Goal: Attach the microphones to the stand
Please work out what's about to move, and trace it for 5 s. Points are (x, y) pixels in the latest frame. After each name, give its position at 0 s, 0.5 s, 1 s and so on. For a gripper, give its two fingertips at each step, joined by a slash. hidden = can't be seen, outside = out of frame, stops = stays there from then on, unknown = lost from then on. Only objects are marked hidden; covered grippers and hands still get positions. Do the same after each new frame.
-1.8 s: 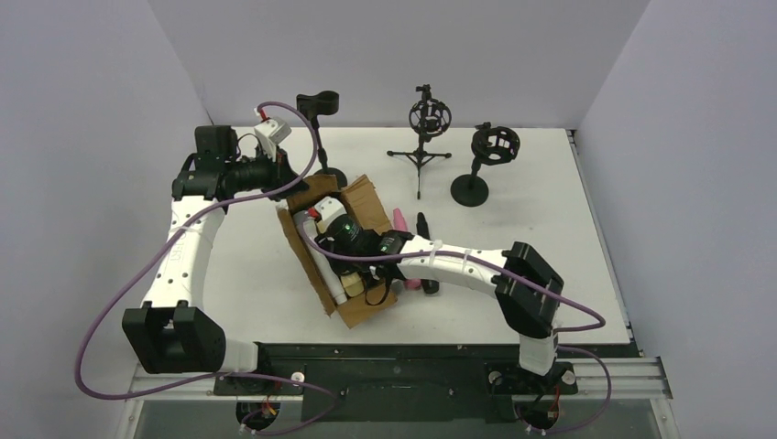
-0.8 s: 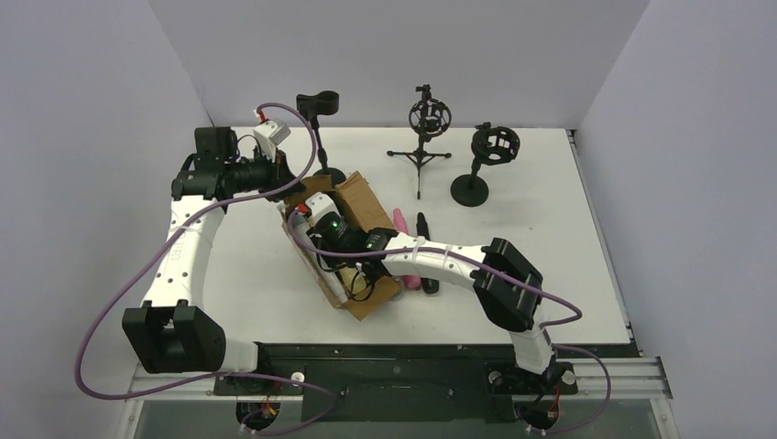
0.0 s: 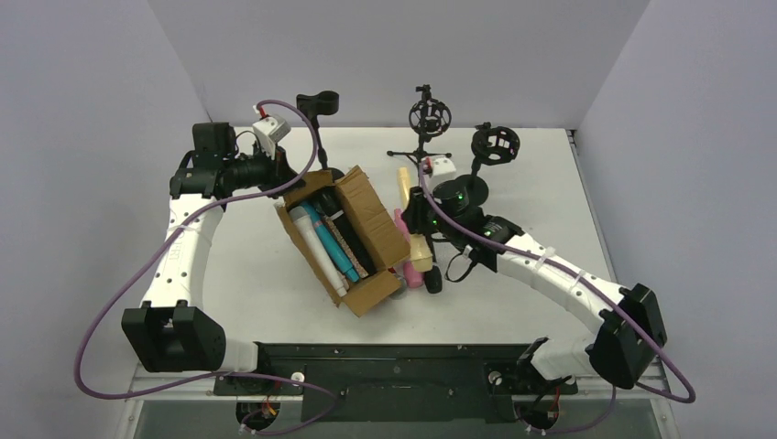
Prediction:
cream microphone: (414, 221) (448, 254) (447, 254) (454, 253) (462, 253) (460, 253) (454, 253) (452, 253) (449, 253) (445, 253) (441, 253)
white microphone: (318, 250) (319, 249) (319, 249) (320, 249) (321, 249) (323, 249) (332, 241) (372, 238) (434, 243) (464, 248) (460, 250)
right gripper: (407, 221)/(421, 218) (440, 251)/(455, 250) (437, 247)/(457, 247) (380, 231)/(400, 228) (335, 245)/(353, 239) (319, 253)/(334, 245) (327, 247)/(339, 239) (367, 246)/(380, 240) (427, 251)/(441, 248) (455, 254)/(471, 252) (449, 255)/(467, 252)

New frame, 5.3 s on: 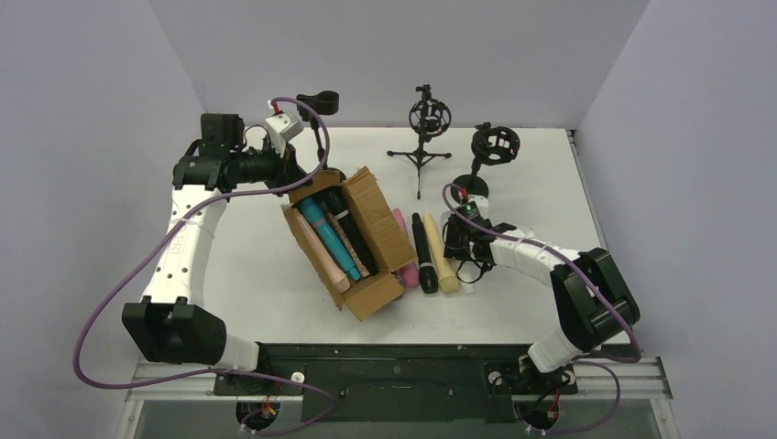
turquoise microphone: (329, 238) (329, 238) (330, 239) (332, 240) (333, 240) (333, 240) (334, 241) (348, 241) (353, 257) (351, 258) (356, 248)
right gripper: (448, 255)/(467, 252) (398, 251)/(416, 247) (340, 249)/(357, 241) (326, 247)/(342, 238) (326, 246)/(341, 238) (327, 246)/(340, 238) (329, 247)/(342, 239) (345, 244)/(356, 234) (344, 252)/(358, 244) (338, 257)/(352, 247) (346, 250)/(360, 240)

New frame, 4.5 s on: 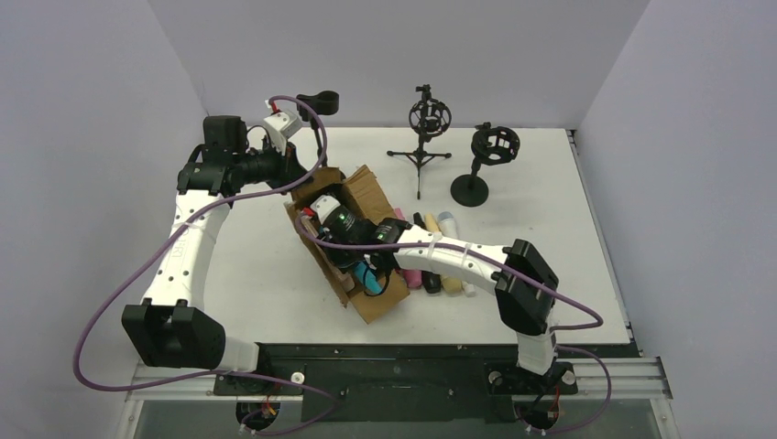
turquoise microphone: (351, 258) (356, 248) (369, 237) (440, 223) (474, 237) (473, 247) (471, 256) stops
right gripper: (338, 257)/(352, 247) (346, 250)/(360, 240) (362, 242)/(376, 233) (434, 231)/(448, 227) (466, 241)/(482, 241) (463, 246)/(481, 245) (459, 249)/(479, 248) (450, 241)/(471, 240) (391, 222)/(410, 219) (331, 248)/(346, 239) (329, 244)/(343, 236)

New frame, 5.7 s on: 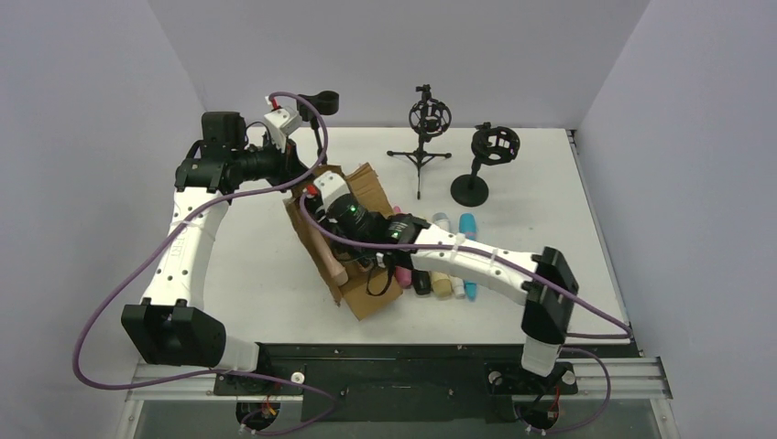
cream microphone: (435, 256) (444, 255) (454, 253) (461, 252) (463, 252) (464, 252) (464, 252) (459, 252) (452, 252) stops
white microphone: (449, 253) (462, 253) (474, 252) (489, 252) (507, 254) (522, 257) (509, 254) (479, 249) (468, 249) stops
turquoise microphone: (469, 256) (480, 256) (492, 257) (509, 259) (536, 264) (551, 267) (539, 261) (515, 250) (502, 248) stops
slim black microphone: (345, 233) (379, 240) (413, 248) (436, 252) stops
right gripper: (335, 235)/(347, 228) (380, 237)/(394, 232) (424, 238)/(442, 235) (469, 239)/(487, 238) (513, 240)/(531, 240) (538, 252)/(555, 257) (527, 255)/(542, 265) (504, 248)/(517, 257) (486, 246)/(505, 253) (401, 234)/(420, 233) (370, 239)/(388, 235)

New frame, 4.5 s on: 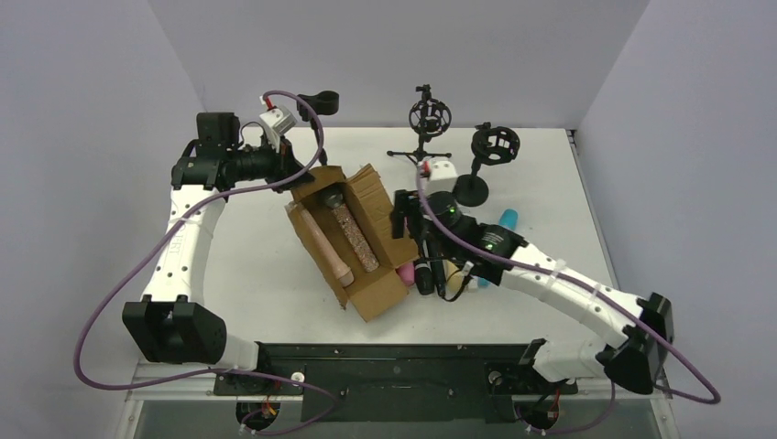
cardboard box: (350, 241) (348, 242) (346, 242) (345, 242) (345, 239) (346, 236) (346, 226) stops
peach microphone: (327, 247) (327, 247) (327, 247) (338, 245) (398, 236) (458, 227) (476, 232) (476, 237) (477, 240) (482, 241) (486, 243)
glitter microphone with silver head: (351, 229) (350, 229) (348, 229) (347, 229) (345, 227) (344, 225) (343, 212) stops
right gripper: (395, 233)/(414, 232) (368, 239)/(386, 235) (342, 246)/(359, 239) (331, 250)/(347, 242) (391, 244)/(406, 240) (450, 238)/(465, 237) (468, 242)/(483, 242) (466, 247)/(484, 247) (465, 250)/(484, 250) (469, 251)/(489, 251) (473, 253)/(493, 253)

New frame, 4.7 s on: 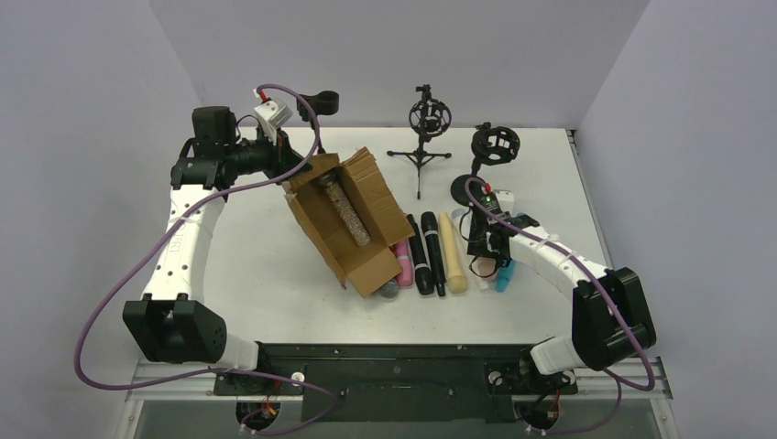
cardboard box: (347, 222) (347, 222) (347, 222) (347, 221) (345, 218) (342, 212) (344, 211) (345, 210) (342, 210) (329, 218) (305, 214)
glitter microphone with silver head: (344, 207) (344, 207) (344, 208) (344, 209) (341, 211) (335, 216) (336, 216) (337, 216) (335, 217) (326, 209) (391, 208)
left gripper: (311, 166)/(306, 171) (311, 165)/(306, 170) (311, 165)/(306, 170) (312, 167)/(307, 172) (310, 168)/(306, 173) (308, 170)/(304, 175) (308, 170)/(303, 175) (308, 170)/(303, 175) (304, 170)/(299, 175) (289, 164)/(283, 171) (279, 168)/(272, 175)
right gripper: (474, 251)/(493, 251) (473, 254)/(493, 254) (453, 252)/(473, 251) (369, 230)/(388, 225) (333, 238)/(350, 229) (329, 231)/(346, 221) (328, 225)/(343, 215) (328, 220)/(342, 210) (330, 223)/(343, 214) (323, 224)/(337, 215) (385, 224)/(400, 219)

